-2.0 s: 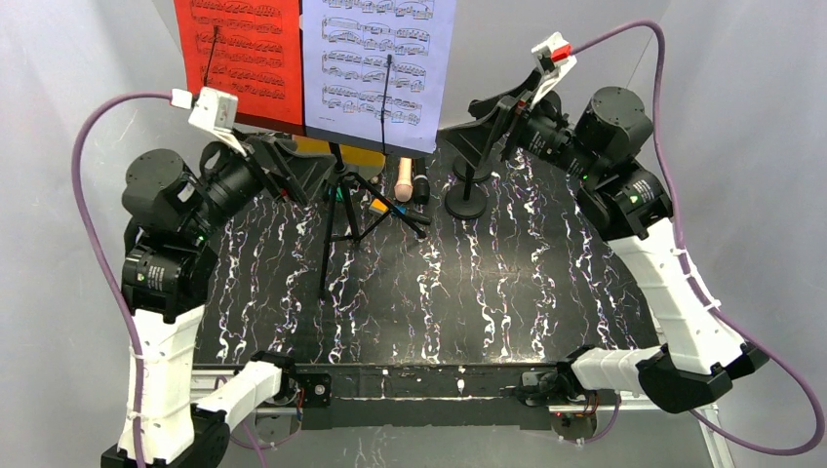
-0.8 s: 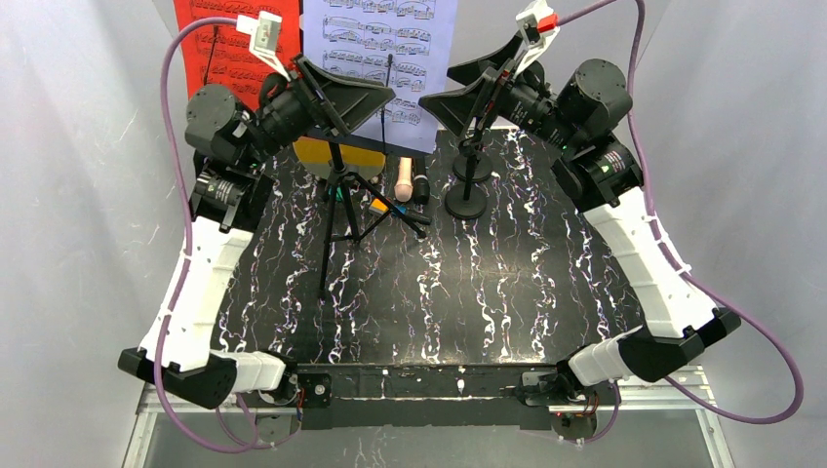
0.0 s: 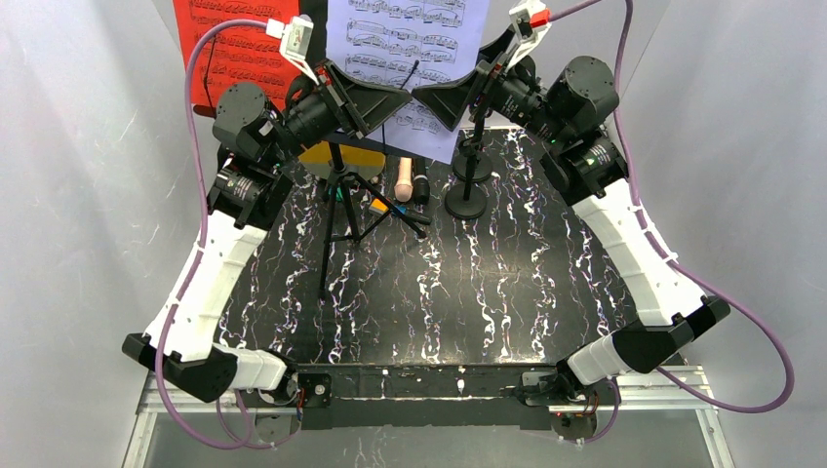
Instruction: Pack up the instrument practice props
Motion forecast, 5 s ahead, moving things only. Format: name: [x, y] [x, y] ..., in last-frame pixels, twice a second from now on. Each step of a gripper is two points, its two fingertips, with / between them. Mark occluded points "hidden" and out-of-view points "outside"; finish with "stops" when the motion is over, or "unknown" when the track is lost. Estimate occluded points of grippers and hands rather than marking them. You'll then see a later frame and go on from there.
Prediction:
lavender sheet of music: [402, 67] [421, 70] [444, 69] [476, 73] [507, 83] [544, 110] [568, 139] [570, 158] [570, 170] [569, 182] [560, 181]
left gripper: [412, 96]/[407, 92] [399, 93]/[394, 89] [396, 91]/[391, 88] [388, 92]/[376, 87] [379, 97]/[350, 88] [345, 151]/[305, 141] [316, 234]/[305, 202] [308, 249]/[301, 215] [302, 249]/[292, 216] [297, 248]/[282, 218] [299, 247]/[283, 217]
right gripper: [411, 92]/[419, 89] [431, 91]/[438, 88] [455, 88]/[462, 85] [485, 97]/[491, 94] [510, 120]/[516, 117] [547, 141]/[553, 138] [559, 155]/[564, 152] [555, 171]/[560, 166] [551, 189]/[556, 182] [546, 207]/[551, 198] [540, 204]/[544, 194]

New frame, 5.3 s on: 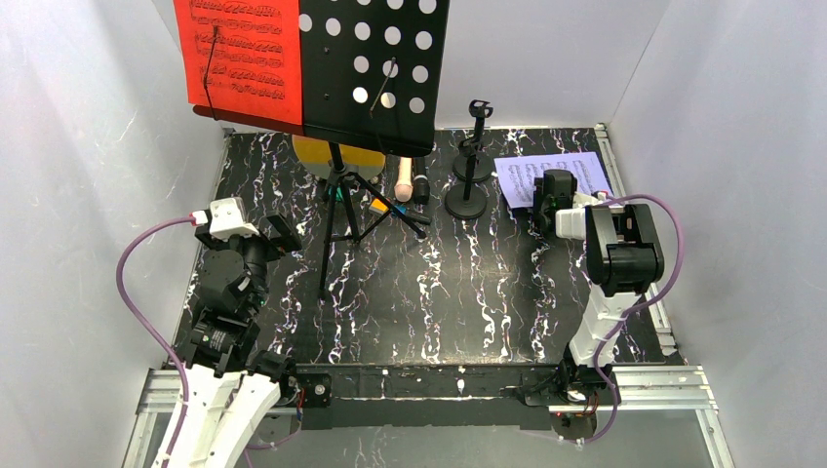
red sheet of music: [240, 52] [240, 52] [240, 52] [240, 52] [240, 52] [185, 65] [200, 64] [226, 63] [247, 65] [275, 66] [287, 67]
black tripod music stand: [326, 116] [326, 116] [326, 116] [326, 116] [325, 116] [282, 122] [290, 119] [311, 120] [330, 119] [355, 114] [364, 114]
left gripper: [301, 246]/[286, 216] [310, 246]/[296, 212] [317, 247]/[308, 209] [328, 251]/[323, 212] [336, 251]/[332, 222] [339, 250]/[331, 236] [359, 245]/[347, 238] [367, 246]/[353, 240] [377, 246]/[364, 239] [394, 246]/[381, 235] [394, 236]/[375, 207]
right gripper: [535, 198]/[539, 187] [529, 213]/[528, 186] [523, 223]/[516, 191] [504, 226]/[505, 193] [457, 238]/[473, 210] [428, 255]/[446, 234] [430, 255]/[449, 236] [429, 256]/[449, 236] [429, 255]/[450, 237] [432, 255]/[454, 238] [432, 261]/[455, 243]

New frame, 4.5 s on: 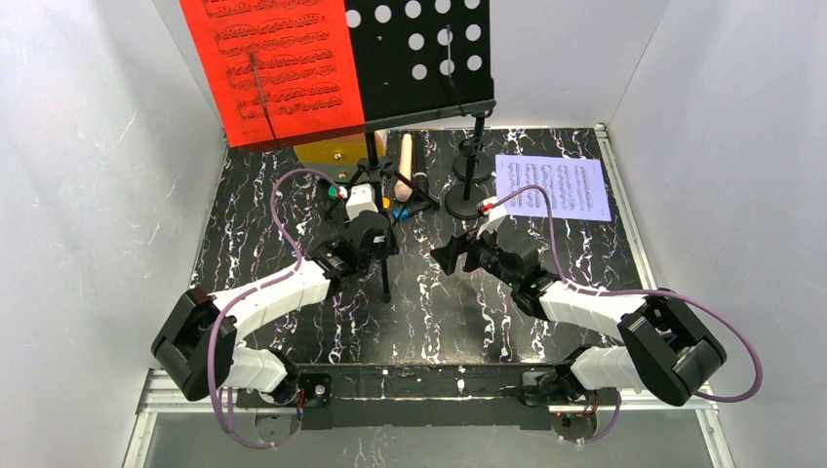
red sheet of music: [275, 66] [288, 67] [285, 67] [284, 68] [284, 69] [288, 69] [308, 71] [316, 72] stops
black tripod music stand: [355, 114] [364, 114] [362, 113] [362, 112] [362, 112] [364, 112] [378, 112] [384, 113] stops
left gripper: [394, 246]/[381, 235] [394, 235]/[375, 205] [353, 233]/[335, 196] [324, 248]/[320, 213] [303, 254]/[306, 215] [299, 249]/[302, 209] [288, 238]/[290, 195] [283, 219]/[288, 170] [275, 206]/[284, 150] [291, 156]/[287, 152] [305, 117]/[292, 152]
right gripper: [432, 255]/[454, 238] [432, 261]/[455, 243] [395, 269]/[411, 273] [392, 271]/[403, 289] [409, 267]/[418, 291] [399, 263]/[411, 287] [415, 255]/[424, 278] [417, 250]/[430, 268] [407, 208]/[426, 189] [374, 175]/[391, 145] [344, 155]/[356, 131]

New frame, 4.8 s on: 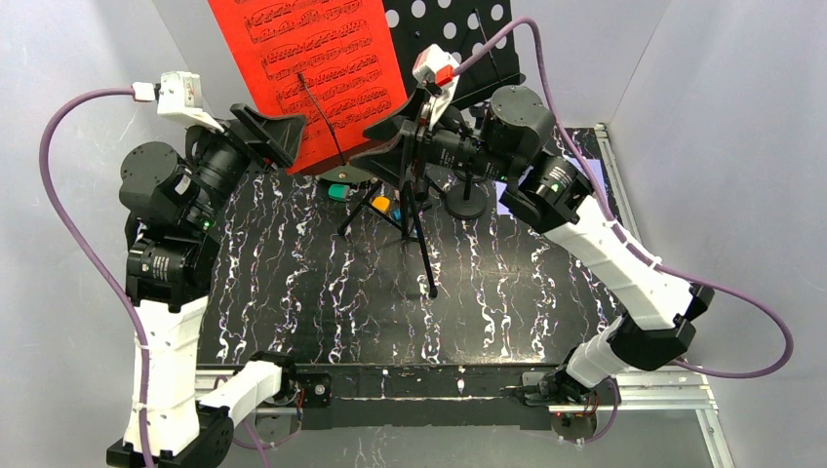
red sheet of music: [318, 72] [316, 72] [312, 72] [304, 73] [297, 74] [290, 76] [281, 79] [263, 82] [216, 102] [165, 139] [190, 216]
left gripper: [306, 118]/[292, 158] [301, 117]/[292, 139] [298, 117]/[293, 125] [293, 122]/[288, 129] [283, 126]/[280, 133] [286, 126]/[282, 134] [295, 125]/[290, 133] [276, 131]/[272, 139] [243, 161]/[242, 170] [210, 201]/[213, 211] [226, 224]/[228, 233]
right gripper: [350, 160]/[363, 133] [330, 144]/[341, 125] [316, 131]/[323, 121] [322, 130]/[327, 123] [324, 128]/[329, 122] [325, 128]/[330, 122] [326, 128]/[331, 122] [328, 127]/[333, 121] [330, 125]/[336, 117] [334, 127]/[343, 115] [349, 166]/[375, 128]

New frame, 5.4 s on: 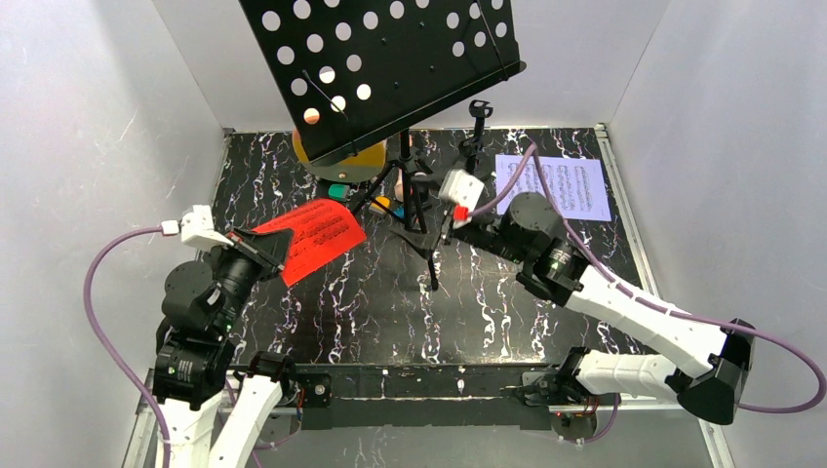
red sheet of music: [305, 239] [331, 256] [344, 265] [350, 263] [363, 256] [393, 238] [452, 210] [505, 189] [544, 161] [596, 148] [614, 154]
left gripper: [293, 230]/[289, 238] [316, 241]/[311, 247] [327, 249]/[322, 255] [323, 256]/[322, 252] [313, 264]/[319, 242] [302, 265]/[306, 233] [296, 266]/[291, 232] [303, 274]/[298, 240] [307, 281]/[305, 246] stops
right gripper: [390, 231]/[415, 185] [389, 273]/[401, 233] [365, 284]/[378, 249] [374, 275]/[380, 250] [387, 255]/[388, 241] [419, 234]/[419, 224] [472, 195]/[473, 187] [514, 153]/[515, 147] [553, 124]/[555, 118] [588, 112]/[589, 105] [585, 128]/[587, 119]

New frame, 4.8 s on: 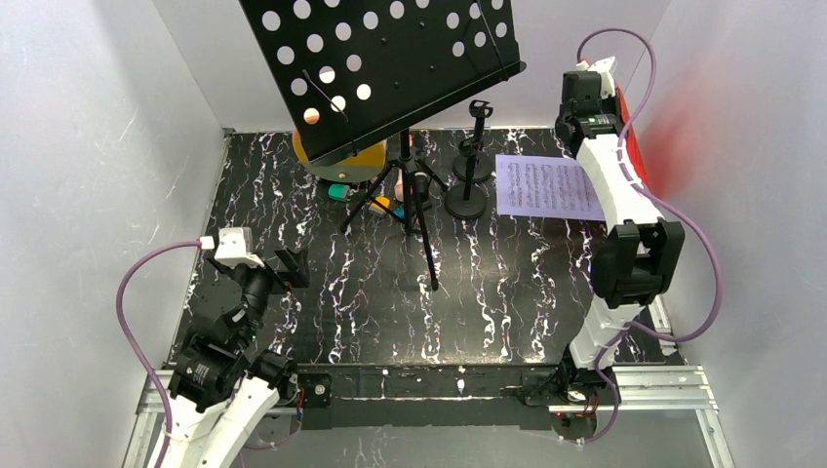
red sheet of music: [625, 145] [601, 164] [576, 183] [568, 191] [562, 192] [560, 191] [560, 191] [560, 191] [556, 188] stops
right gripper: [603, 112]/[605, 103] [563, 146]/[565, 138] [522, 180]/[526, 172] [507, 191]/[514, 181] [503, 186]/[500, 162] [527, 189]/[529, 176] [566, 197]/[584, 212] [575, 200]/[597, 225] [567, 197]/[593, 224] [560, 195]/[586, 220] [520, 204]/[538, 202]

